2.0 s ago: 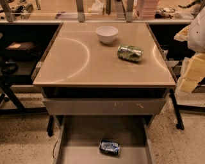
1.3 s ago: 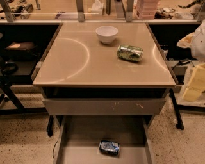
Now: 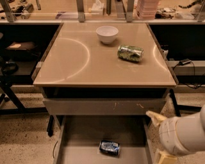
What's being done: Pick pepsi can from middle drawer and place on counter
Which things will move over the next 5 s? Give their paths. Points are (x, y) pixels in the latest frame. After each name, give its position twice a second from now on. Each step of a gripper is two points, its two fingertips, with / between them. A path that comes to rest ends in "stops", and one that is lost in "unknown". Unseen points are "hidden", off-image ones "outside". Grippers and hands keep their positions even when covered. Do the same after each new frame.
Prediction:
robot gripper: (146, 113)/(154, 163) (143, 123)/(148, 163) (141, 126)/(143, 163) (138, 130)/(137, 163) (135, 134)/(133, 163) (133, 137)/(131, 163) (132, 137)/(130, 163) (128, 134)/(125, 163) (122, 132)/(119, 163) (115, 130)/(113, 163) (112, 130)/(110, 163)

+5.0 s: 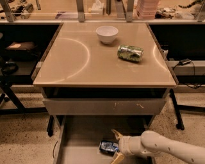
blue Pepsi can: (110, 148) (110, 148) (110, 148) (110, 147) (110, 147) (111, 146) (114, 143) (123, 135) (134, 122) (143, 110) (147, 101)
robot gripper: (112, 130)/(110, 163) (112, 131)/(109, 163) (112, 133)/(109, 161) (111, 135)/(109, 158) (110, 138)/(108, 156) (111, 139)/(109, 153) (114, 135)/(114, 152) (123, 127)/(123, 144) (134, 114)/(133, 132) (142, 101)/(142, 121) (147, 92)/(147, 112)

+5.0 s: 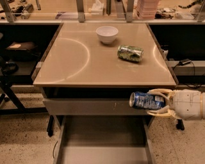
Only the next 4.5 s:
blue Pepsi can: (147, 101) (143, 89) (133, 72) (120, 67) (107, 61) (102, 59) (96, 57) (95, 56) stops
robot gripper: (147, 92)/(147, 112) (142, 80)/(142, 100) (133, 63)/(133, 83) (120, 57)/(120, 76) (108, 50)/(107, 69) (102, 49)/(102, 66) (97, 48)/(96, 63) (96, 47)/(94, 62) stops

